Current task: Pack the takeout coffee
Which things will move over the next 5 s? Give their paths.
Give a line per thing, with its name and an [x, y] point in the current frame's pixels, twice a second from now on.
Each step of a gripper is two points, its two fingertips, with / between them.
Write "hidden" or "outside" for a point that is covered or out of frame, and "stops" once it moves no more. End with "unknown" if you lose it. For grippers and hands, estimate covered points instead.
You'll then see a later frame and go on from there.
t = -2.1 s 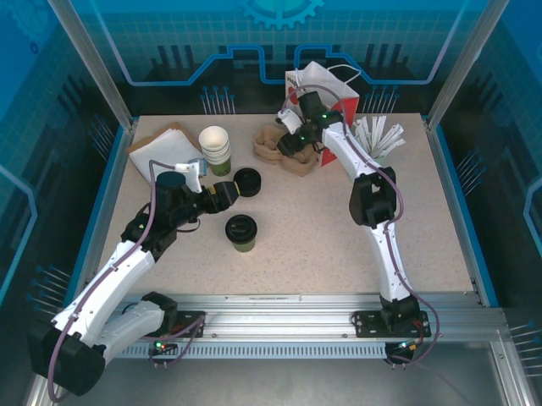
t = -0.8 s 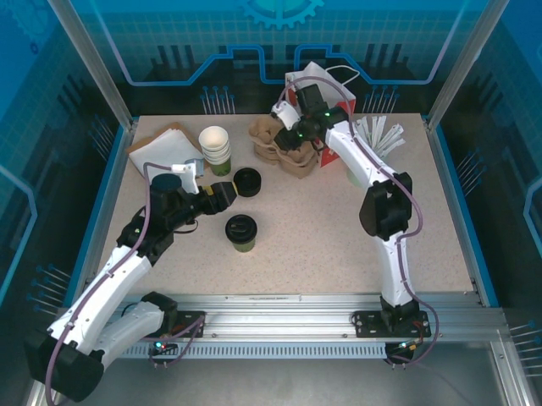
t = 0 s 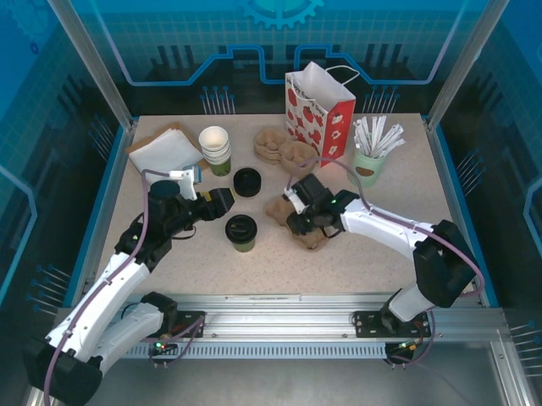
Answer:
brown pulp cup carrier: [297, 222] [287, 239] stops
red and white paper bag: [319, 114] [319, 114] [319, 114] [319, 114] [319, 114] [319, 114] [319, 113] [323, 101] [319, 73] [304, 78] [316, 147]
robot's left gripper: [215, 194]/[233, 192] [215, 196]/[233, 193] [217, 196]/[234, 194] [224, 188]/[241, 186] [231, 184]/[248, 183] [232, 186]/[249, 186] [232, 186]/[249, 186] [232, 186]/[249, 186] [230, 186]/[247, 186] [226, 186]/[244, 186] [222, 193]/[239, 193]
robot's right gripper: [293, 223]/[300, 219] [282, 239]/[292, 234] [281, 217]/[300, 206] [333, 106]/[356, 104] [341, 91]/[357, 90] [343, 92]/[350, 91] [346, 90]/[346, 90] [348, 82]/[348, 82] [350, 57]/[350, 57] [342, 57]/[343, 57] [356, 136]/[356, 136]

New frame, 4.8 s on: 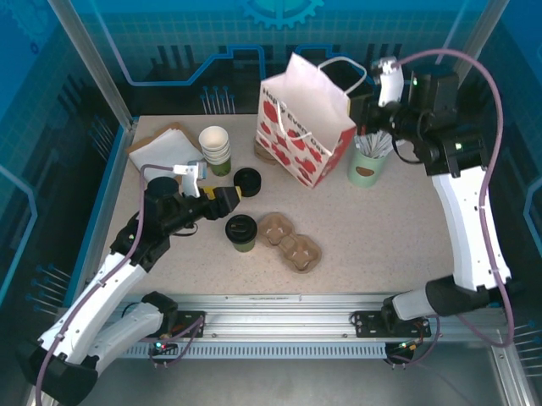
red and white paper bag: [305, 121] [332, 187] [321, 192] [321, 189] [321, 188] [321, 188] [322, 186] stops
robot's left gripper: [222, 189]/[239, 190] [222, 195]/[240, 195] [223, 196]/[241, 196] [223, 196]/[241, 196] [221, 200]/[241, 201] [220, 206]/[240, 205] [210, 209]/[229, 206] stops
robot's right gripper: [350, 103]/[350, 103] [360, 168]/[360, 168] [352, 169]/[352, 169] [349, 165]/[356, 164] [339, 180]/[359, 170] [295, 256]/[306, 238] [283, 250]/[294, 237] [283, 246]/[293, 235] stops

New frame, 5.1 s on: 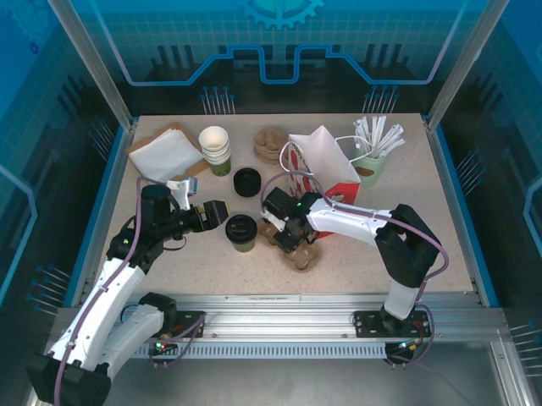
brown pulp cup carrier: [288, 241] [288, 233] [269, 210] [293, 172] [316, 134] [322, 134] [323, 141] [324, 146] [326, 150] [327, 155] [328, 159]
robot's left gripper: [210, 211]/[228, 207] [210, 207]/[227, 203] [206, 198]/[223, 192] [218, 188]/[235, 184] [272, 162]/[283, 161] [286, 157]/[288, 156] [287, 159]/[287, 159] [287, 160]/[288, 160] [287, 161]/[287, 161] [284, 162]/[284, 162] [283, 164]/[283, 164]
robot's right gripper: [285, 245]/[291, 239] [286, 232]/[292, 227] [271, 214]/[276, 208] [293, 159]/[300, 153] [321, 132]/[328, 129] [319, 138]/[326, 135] [322, 143]/[329, 141] [320, 146]/[326, 144] [322, 152]/[328, 150] [326, 155]/[332, 153] [327, 162]/[333, 159]

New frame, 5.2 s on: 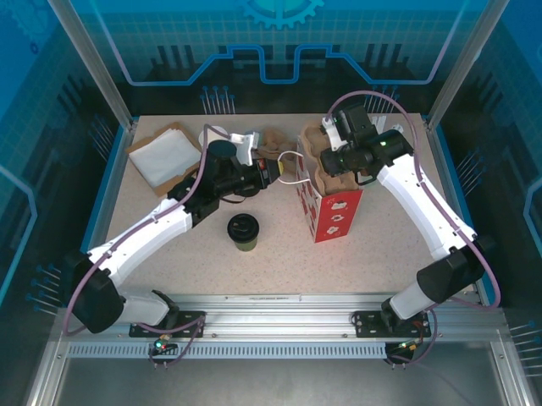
brown pulp cup carrier: [329, 161] [326, 164] [323, 167] [327, 167] [329, 168] [330, 169] [331, 169] [332, 169] [332, 171] [332, 175] [333, 179]
red and white paper bag: [328, 185] [326, 187] [325, 190] [327, 193] [328, 194] [329, 195] [330, 195] [330, 195] [329, 197] stops
robot's left gripper: [282, 166]/[282, 166] [280, 178]/[284, 179] [259, 166]/[273, 171] [269, 146]/[283, 148] [284, 145]/[296, 147] [289, 149]/[300, 150] stops
robot's right gripper: [328, 162]/[334, 160] [325, 163]/[330, 160] [322, 168]/[326, 165] [325, 167]/[330, 163] [328, 168]/[333, 165] [329, 167]/[334, 164] [330, 168]/[335, 165] [330, 169]/[335, 166] [331, 172]/[336, 169] [330, 179]/[335, 176] [332, 183]/[337, 180]

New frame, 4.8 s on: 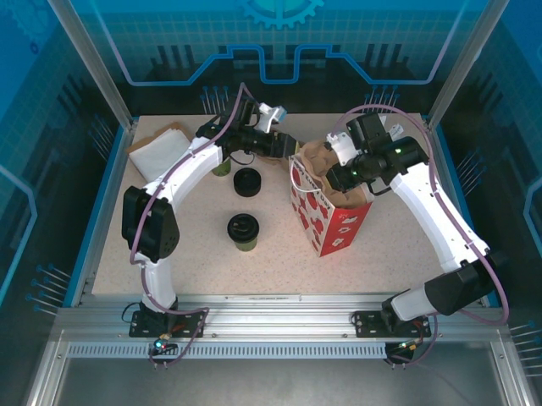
brown pulp cup carrier: [333, 178] [334, 181] [333, 184] [333, 185] [333, 186] [331, 188] [329, 191] [327, 193] [324, 201] [322, 208] [321, 212]
robot's left gripper: [289, 150]/[298, 150] [288, 150]/[298, 151] [288, 150]/[298, 151] [287, 149]/[297, 150] [286, 149]/[296, 150] [281, 147]/[295, 147] [254, 145]/[272, 146] [239, 165]/[257, 165] [235, 168]/[254, 169] [235, 171]/[253, 171] [235, 172]/[253, 173]
robot's right gripper: [332, 180]/[337, 177] [333, 185]/[338, 182] [332, 188]/[337, 185] [332, 189]/[337, 186] [332, 191]/[337, 188] [330, 194]/[335, 191] [326, 194]/[331, 191] [323, 201]/[328, 197] [319, 208]/[325, 204] [313, 214]/[319, 209] [312, 222]/[320, 216]

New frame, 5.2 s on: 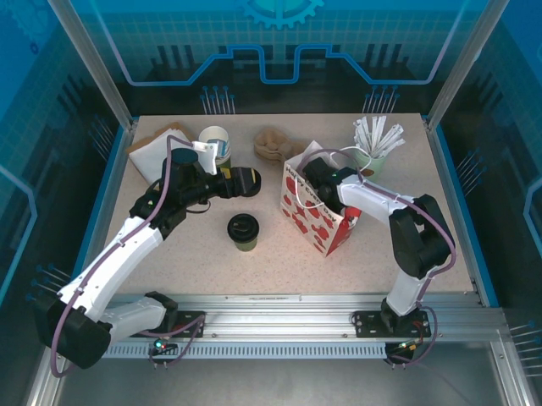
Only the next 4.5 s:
robot's left gripper: [235, 172]/[253, 173] [235, 172]/[253, 173] [235, 173]/[253, 174] [235, 173]/[253, 174] [234, 174]/[253, 175] [234, 175]/[252, 175] [233, 182]/[251, 183] [227, 196]/[246, 196] [191, 210]/[211, 203] [177, 212]/[198, 204]
robot's right gripper: [311, 222]/[320, 215] [311, 216]/[321, 209] [312, 217]/[323, 210] [313, 221]/[323, 214] [312, 225]/[325, 216] [311, 220]/[327, 209] [307, 192]/[325, 179] [304, 168]/[325, 152] [229, 210]/[242, 183] [233, 229]/[246, 204]

